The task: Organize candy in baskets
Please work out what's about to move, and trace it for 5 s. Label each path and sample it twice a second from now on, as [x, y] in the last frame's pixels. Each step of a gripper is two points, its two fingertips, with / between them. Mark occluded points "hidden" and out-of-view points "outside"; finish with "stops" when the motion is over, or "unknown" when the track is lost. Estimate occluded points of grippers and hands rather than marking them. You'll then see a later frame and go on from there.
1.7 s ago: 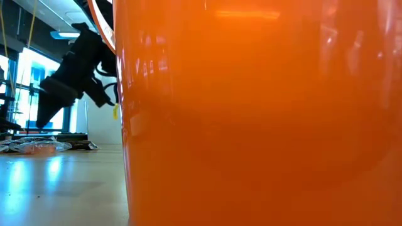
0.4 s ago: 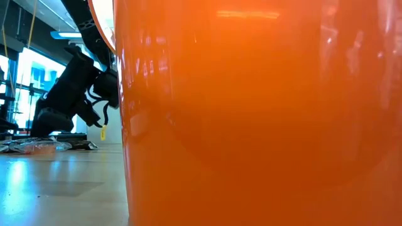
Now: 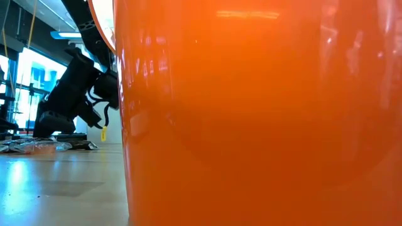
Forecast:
small pink candy: hidden hidden [63, 131] [81, 117] [99, 103] [113, 92] [113, 94] hidden hidden hidden hidden
robot's left gripper: [38, 145]/[38, 147] [47, 144]/[47, 145] [72, 128]/[72, 128] [113, 88]/[114, 88] [116, 87]/[117, 87] [114, 87]/[118, 88] [111, 88]/[118, 88] [111, 90]/[118, 90] [107, 84]/[114, 83] [77, 79]/[89, 79] [44, 105]/[60, 107]

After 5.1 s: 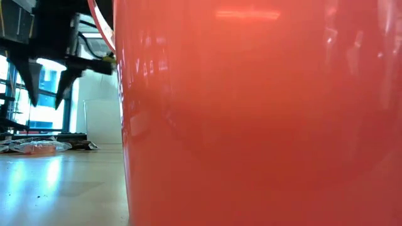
small orange candy: hidden hidden hidden hidden [41, 131] [68, 91] [89, 59] hidden [108, 68] [108, 77] hidden
orange candy in clear wrapper: [41, 148] [41, 148] [41, 148] [46, 148] [50, 148] stops
Hershey's chocolate bar: [26, 144] [26, 144] [26, 144] [34, 145] [40, 145] stops
robot's left gripper: [35, 106]/[52, 109] outside/[18, 125] outside/[13, 154] [15, 151]/[22, 151] [39, 138]/[40, 138] [67, 89]/[68, 89] [94, 58]/[94, 58] [108, 54]/[109, 54] [110, 69]/[110, 69] [110, 77]/[113, 76] [112, 76]/[120, 75]

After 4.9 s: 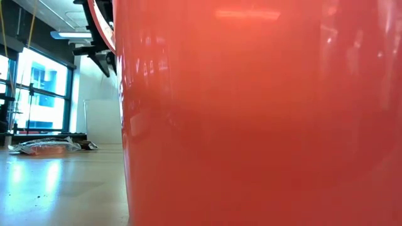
orange candy in clear wrapper: [50, 148] [50, 148] [50, 148] [50, 148] [50, 148] [49, 147] [49, 147] [50, 147] [70, 115] hidden hidden
robot's left gripper: [110, 77]/[118, 75] [98, 74]/[104, 72] [89, 64]/[95, 60] [58, 85]/[61, 84] [60, 111]/[60, 115] [48, 151]/[48, 155] [50, 157]/[51, 160] [49, 159]/[49, 159] [73, 123]/[73, 123] [112, 56]/[113, 57] [126, 55]/[126, 55]

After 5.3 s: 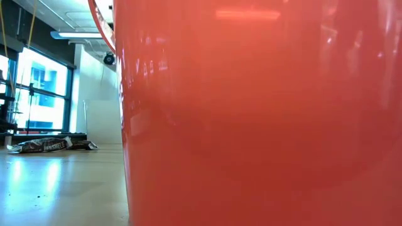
robot's left gripper: [127, 63]/[127, 63] [117, 74]/[119, 75] [115, 74]/[118, 75] [118, 69]/[121, 70] [108, 66]/[111, 65] [92, 102]/[95, 103] [87, 109]/[85, 110] [93, 110]/[92, 112] [84, 137]/[83, 139] [86, 143]/[87, 146] [83, 139]/[85, 143]

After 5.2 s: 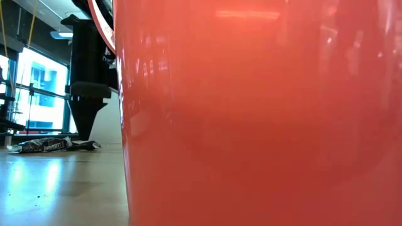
dark wrapped chocolate bar: [82, 146] [82, 146] [82, 146] [85, 141] [103, 113] hidden hidden hidden hidden hidden hidden
robot's left gripper: [84, 136]/[86, 139] [86, 141]/[89, 143] [83, 153]/[86, 155] [87, 149]/[89, 149] [103, 125]/[105, 123] [174, 46]/[176, 39] [184, 3]/outside outside outside [123, 10]/outside [74, 96]/[71, 96]

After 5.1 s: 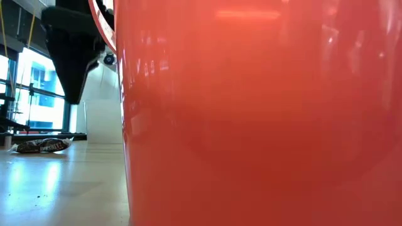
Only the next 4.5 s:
robot's left gripper: [75, 105]/[74, 105] [49, 135]/[49, 136] [47, 154]/[49, 156] [50, 151]/[50, 151] [78, 119]/[79, 118] [139, 9]/[138, 3] outside outside outside [96, 66]/[96, 57]

